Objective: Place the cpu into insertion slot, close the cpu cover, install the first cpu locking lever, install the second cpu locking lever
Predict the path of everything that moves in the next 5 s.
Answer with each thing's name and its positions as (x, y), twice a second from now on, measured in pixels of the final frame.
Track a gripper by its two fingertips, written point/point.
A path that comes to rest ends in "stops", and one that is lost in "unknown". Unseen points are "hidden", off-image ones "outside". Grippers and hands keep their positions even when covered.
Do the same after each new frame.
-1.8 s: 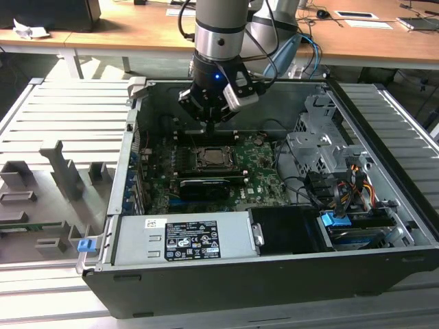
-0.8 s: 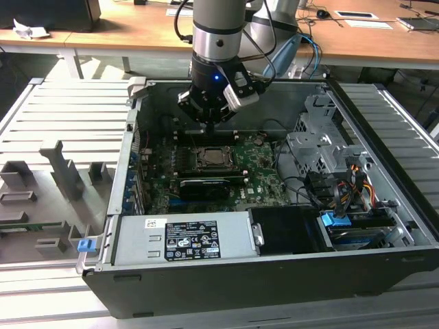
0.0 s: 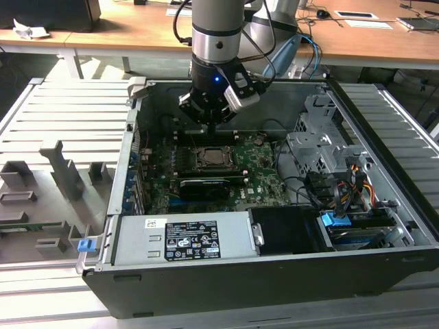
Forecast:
gripper: (210, 139)/(210, 139) (210, 139)/(210, 139) (210, 139)/(209, 139) (209, 139)/(209, 139) (208, 139)/(208, 139) (206, 140)/(206, 140) (204, 140)/(204, 140) (203, 141)/(203, 141) stops

